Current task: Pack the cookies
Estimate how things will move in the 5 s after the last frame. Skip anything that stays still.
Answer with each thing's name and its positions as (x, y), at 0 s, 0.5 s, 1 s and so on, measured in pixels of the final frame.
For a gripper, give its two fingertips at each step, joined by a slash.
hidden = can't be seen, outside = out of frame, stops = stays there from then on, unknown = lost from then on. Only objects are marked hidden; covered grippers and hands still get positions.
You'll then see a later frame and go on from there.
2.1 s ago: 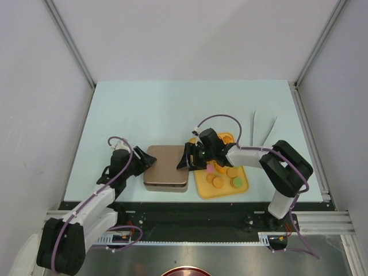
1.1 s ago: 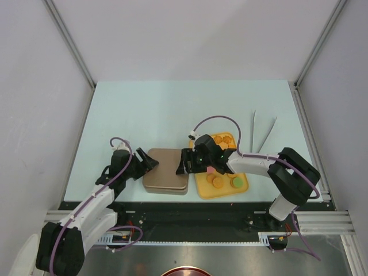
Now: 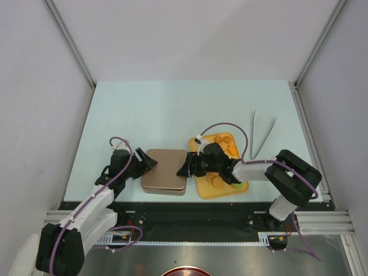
robot's left gripper: (146, 170)/(157, 163) (145, 167)/(155, 161) (145, 168)/(157, 160) (148, 170)/(160, 162) (148, 170)/(160, 162) (147, 171)/(158, 164) (147, 172)/(159, 164) (148, 172)/(158, 165) (147, 171)/(159, 164) (146, 168)/(159, 159) (138, 170)/(152, 159)
robot's right gripper: (178, 175)/(186, 174) (177, 174)/(185, 174) (177, 175)/(187, 174) (181, 179)/(194, 177) (180, 176)/(193, 175) (176, 167)/(188, 167) (175, 163)/(187, 162) (177, 165)/(188, 163) (177, 166)/(190, 163) (180, 147)/(194, 145) (189, 138)/(205, 135)

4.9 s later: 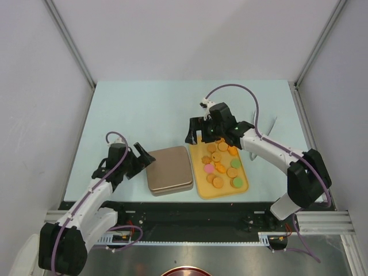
robot's left gripper: (140, 169)/(154, 159) (131, 163)/(143, 150) (141, 138)/(145, 135) (152, 136)/(153, 135) (160, 141)/(161, 140) (162, 143)/(163, 142) (166, 145)/(167, 144) (168, 146)/(169, 146) (170, 146)/(170, 146) (169, 146)/(171, 146) (165, 147)/(166, 146)
robot's right gripper: (186, 140)/(202, 138) (200, 142)/(201, 142) (201, 177)/(201, 177) (192, 192)/(192, 192) (187, 198)/(187, 198) (188, 202)/(188, 202) (184, 194)/(184, 194) (182, 191)/(182, 191) stops

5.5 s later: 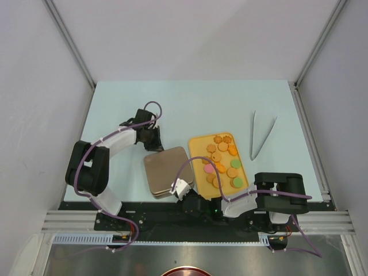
robot's left gripper: (164, 151)/(164, 151) (170, 148)/(170, 148) (168, 142)/(172, 142) (164, 131)/(171, 130) (144, 126)/(161, 121) (137, 158)/(152, 147) (135, 162)/(149, 150) (132, 142)/(140, 135) (145, 144)/(152, 140) (150, 148)/(155, 144) (151, 150)/(156, 147)
robot's right gripper: (180, 192)/(180, 192) (179, 192)/(179, 192) (180, 191)/(180, 191) (180, 196)/(180, 196) (180, 188)/(192, 174) (201, 144)/(219, 141) (194, 153)/(209, 151) (198, 187)/(198, 187) (193, 189)/(193, 189) (192, 182)/(192, 182) (194, 176)/(194, 176)

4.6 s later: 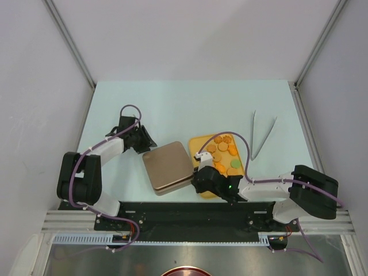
brown square tin lid: (168, 166) (166, 166) (163, 166) (162, 166) stops
brown square cookie tin: (169, 170) (167, 170) (163, 170) (163, 170) stops
robot's left gripper: (150, 149)/(156, 145) (150, 150)/(156, 147) (148, 150)/(154, 146) (145, 152)/(155, 145) (132, 135)/(144, 127) (129, 160)/(142, 149) (136, 150)/(149, 140) (143, 151)/(155, 141) (144, 153)/(156, 145) stops
robot's right gripper: (192, 182)/(192, 182) (194, 176)/(194, 176) (191, 174)/(191, 174) (192, 169)/(192, 169) (196, 167)/(196, 167) (186, 161)/(200, 159) (178, 167)/(193, 165) (177, 166)/(192, 165) (176, 165)/(190, 165) (174, 169)/(189, 169) (174, 170)/(188, 170)

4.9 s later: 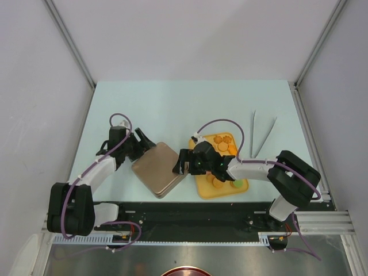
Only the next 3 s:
robot's left gripper: (144, 153)/(155, 145) (146, 154)/(157, 146) (146, 154)/(158, 146) (147, 155)/(158, 148) (143, 147)/(157, 137) (130, 126)/(144, 115) unknown
robot's right gripper: (173, 170)/(188, 170) (175, 166)/(189, 167) (177, 165)/(188, 166) (176, 166)/(189, 166) (177, 166)/(193, 165) (186, 142)/(204, 139) unknown

